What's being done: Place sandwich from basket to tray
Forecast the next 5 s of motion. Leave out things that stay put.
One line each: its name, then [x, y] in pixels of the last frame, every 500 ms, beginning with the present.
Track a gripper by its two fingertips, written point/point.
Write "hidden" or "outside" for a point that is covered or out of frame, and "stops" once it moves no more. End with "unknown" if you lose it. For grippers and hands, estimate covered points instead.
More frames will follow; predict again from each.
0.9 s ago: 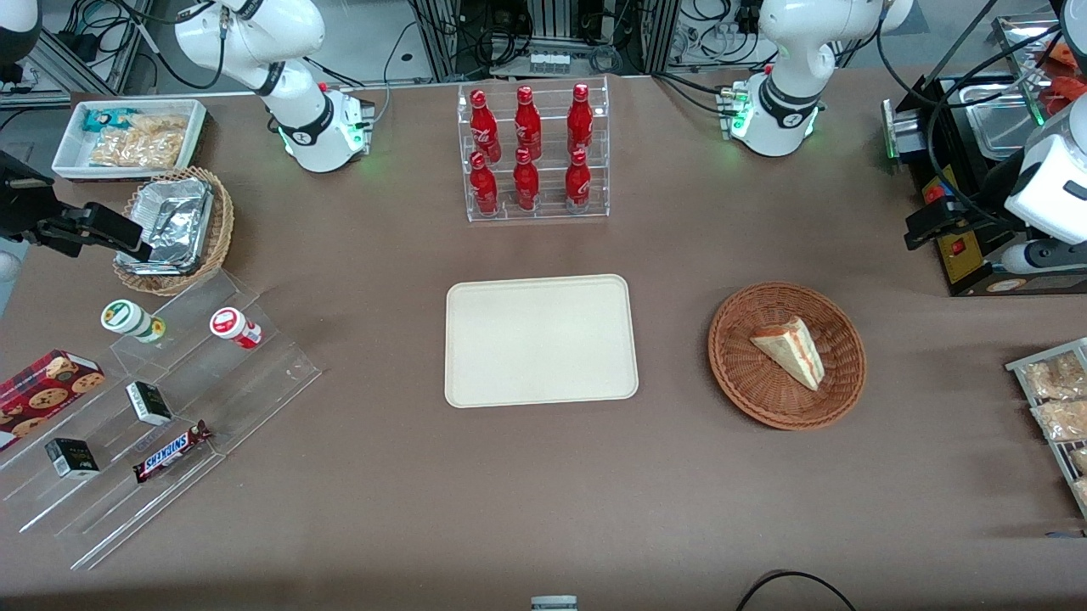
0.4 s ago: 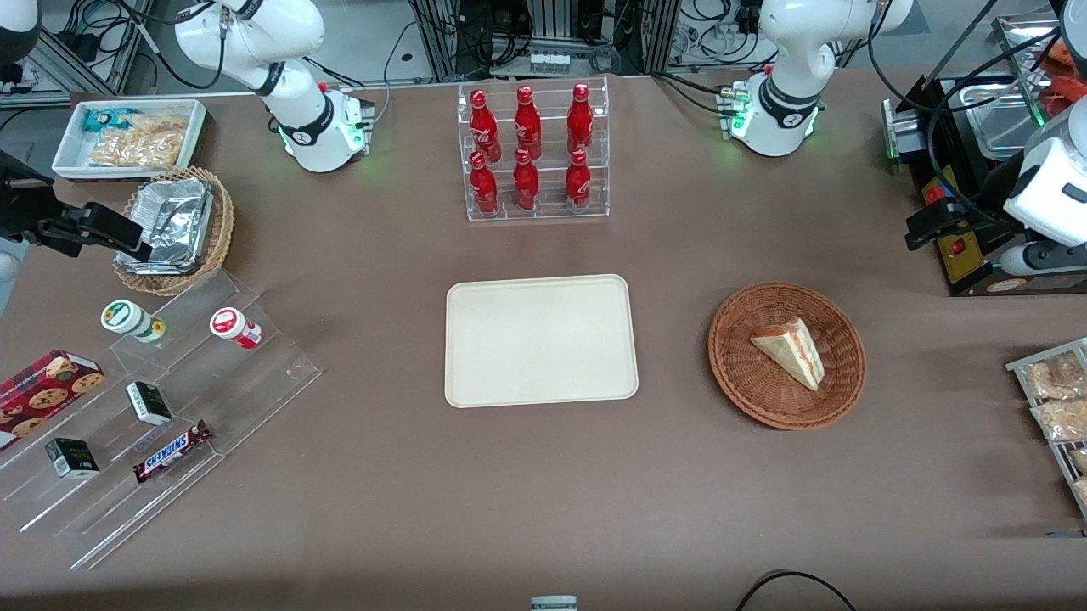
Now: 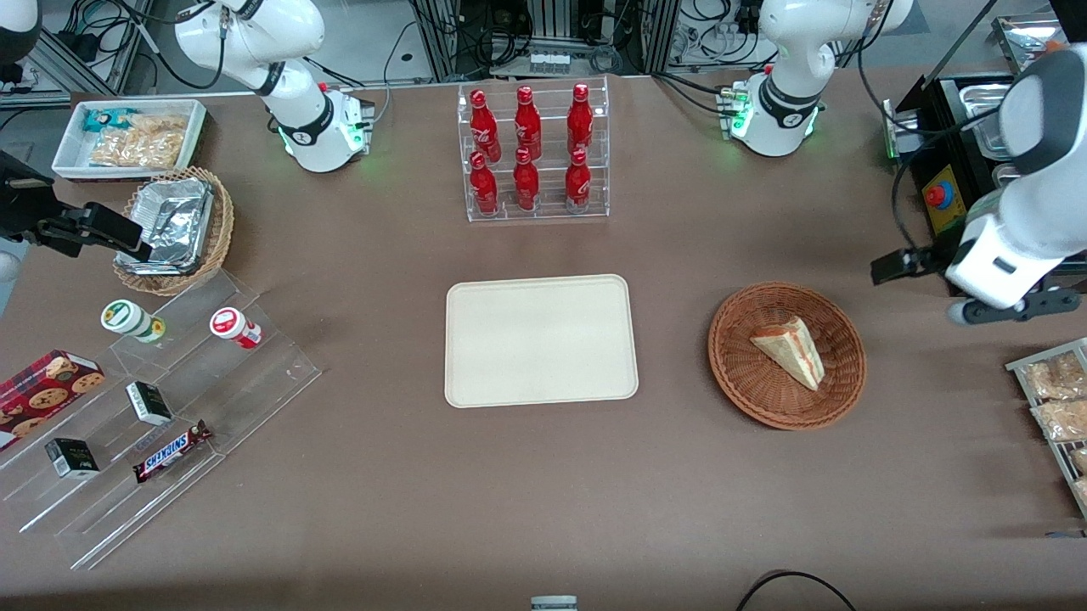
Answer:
triangular sandwich: [791, 351] [791, 351] [791, 351] [791, 351] [791, 351] [814, 348] [751, 333] [641, 333] [563, 346] [549, 348] [546, 348]
gripper: [878, 278]/[938, 268] [814, 331]/[852, 302] [793, 334]/[822, 300] [778, 346]/[805, 314] [782, 341]/[795, 326] [809, 333]/[814, 328] [764, 310]/[771, 305] [627, 296]/[634, 294] [556, 316]/[563, 315] [545, 322]/[551, 321] [540, 326]/[547, 324]

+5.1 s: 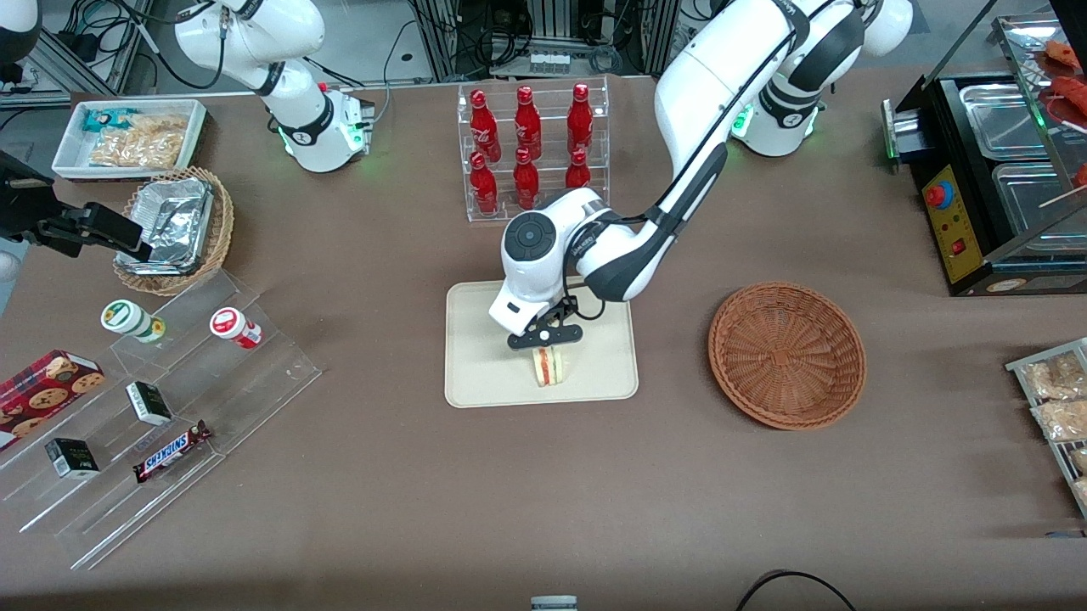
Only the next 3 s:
gripper: [538, 326]/[548, 324] [522, 330]/[562, 322] [592, 334]/[641, 311] [712, 309]/[762, 273] [815, 273]/[873, 241] [885, 222]/[952, 207] [896, 223]/[964, 212]

